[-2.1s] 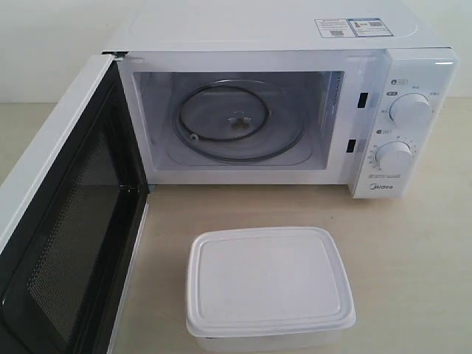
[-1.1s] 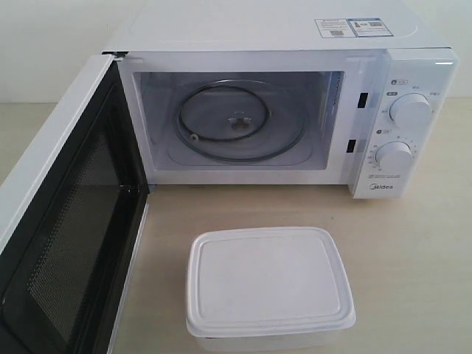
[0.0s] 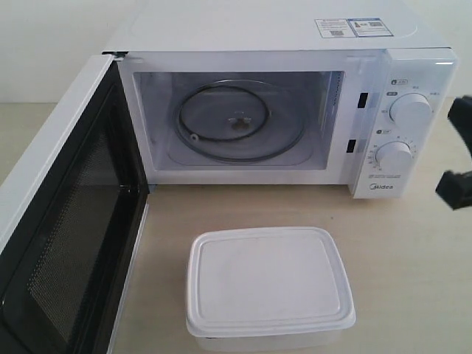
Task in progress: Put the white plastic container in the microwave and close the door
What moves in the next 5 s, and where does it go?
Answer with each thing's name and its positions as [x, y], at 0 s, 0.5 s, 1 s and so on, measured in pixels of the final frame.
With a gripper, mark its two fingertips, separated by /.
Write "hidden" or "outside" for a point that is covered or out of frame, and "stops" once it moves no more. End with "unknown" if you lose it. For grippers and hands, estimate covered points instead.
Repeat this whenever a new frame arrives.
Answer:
white plastic container: [270, 286] [270, 286] [270, 286] [270, 286] [270, 283] [270, 268] [267, 250] [265, 246] stops
robot's right gripper: [454, 115]/[454, 115] [403, 194]/[403, 194] [322, 249]/[322, 249] [298, 323]/[298, 323] [292, 352]/[292, 351] [311, 308]/[311, 308] [340, 231]/[340, 231] [342, 220]/[342, 220] [335, 234]/[335, 234] [343, 275]/[343, 275] [324, 250]/[324, 250]

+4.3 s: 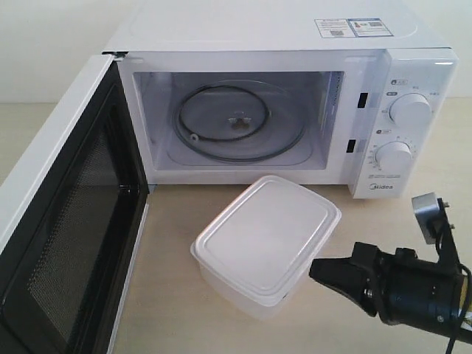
white plastic container: [265, 246] [265, 246] [265, 246] [265, 246] [265, 246] [258, 243] [250, 240] [243, 237] [242, 227] [225, 220] [234, 158]
robot's right gripper: [312, 267]/[312, 268] [343, 271]/[343, 271] [308, 233]/[314, 249] [306, 242]/[318, 270] [312, 245]/[325, 275] [304, 236]/[317, 264] [295, 246]/[306, 269] [284, 244]/[287, 250] [283, 235]/[286, 241] [265, 223]/[268, 228] [274, 172]/[275, 178]

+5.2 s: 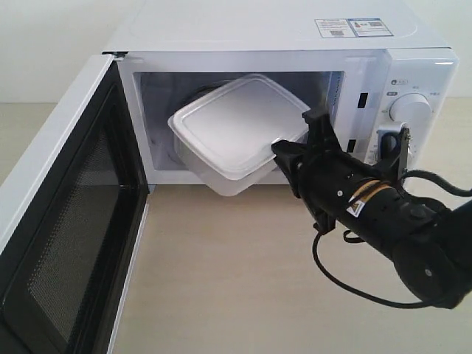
white plastic container: [238, 133] [240, 119] [244, 129] [241, 126] [239, 122] [237, 120] [240, 124] stops
robot's right gripper: [275, 146]/[276, 152] [265, 122]/[267, 128] [262, 135]/[264, 141] [253, 127]/[255, 133] [255, 127]/[257, 133] [254, 123]/[256, 132] [249, 108]/[255, 134] [236, 99]/[244, 127] [217, 132]/[221, 136] [205, 153]/[205, 153] [196, 157]/[196, 157]

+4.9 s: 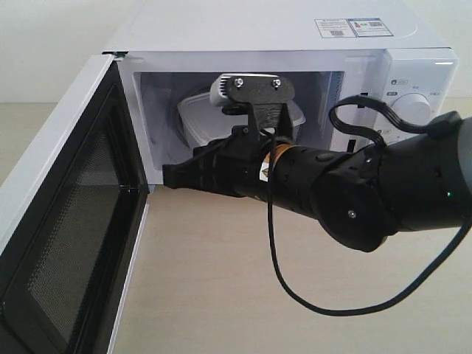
white plastic container: [240, 125] [240, 125] [240, 125] [245, 119] [247, 115] stops
robot's right gripper: [196, 156]/[196, 156] [217, 174]/[217, 174] [217, 162]/[217, 162] [229, 141]/[229, 141] [235, 136]/[235, 136] [231, 138]/[231, 138] [207, 136]/[207, 136] [233, 151]/[233, 151] [313, 160]/[313, 160] [375, 179]/[375, 179] [375, 180]/[375, 180]

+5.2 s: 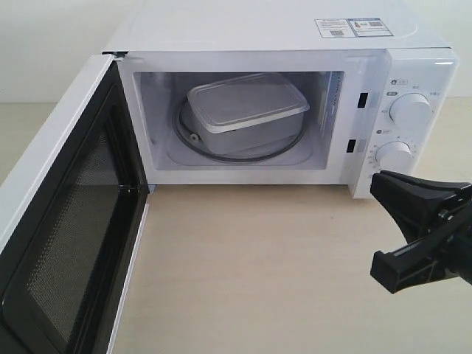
microwave door: [72, 223] [72, 223] [72, 223] [72, 223] [72, 223] [76, 225] [86, 229] [123, 232] [182, 215] [233, 190] [246, 160]
robot's left gripper: outside outside outside outside outside outside [19, 208]/[22, 209] [76, 185]/[78, 185] [129, 162]/[130, 162] [176, 119]/[178, 118] [169, 96]/[170, 96]
robot's right gripper: [375, 180]/[375, 180] [375, 180]/[375, 180] [375, 180]/[375, 180] [375, 180]/[375, 180] [442, 154]/[443, 154] [461, 146]/[462, 146] outside outside outside outside [367, 77]/[367, 77]

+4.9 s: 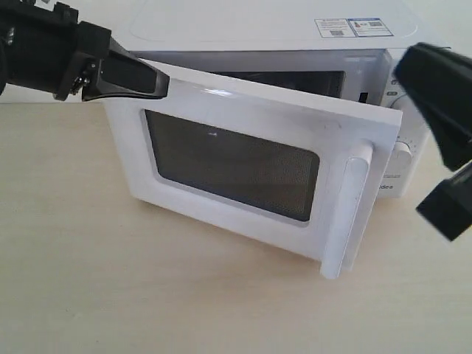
microwave door: [246, 163] [246, 146] [246, 142] [246, 140] [244, 133] [242, 130] stops
robot's left gripper: [172, 92]/[173, 91] [115, 24]/[118, 24] outside outside outside stops
robot's right gripper: [393, 61]/[393, 61] [324, 135]/[324, 135] [363, 106]/[363, 106] [321, 96]/[321, 96] [334, 82]/[334, 82] [342, 88]/[342, 88] [342, 78]/[342, 78] [334, 93]/[334, 93] [360, 118]/[361, 118] stops

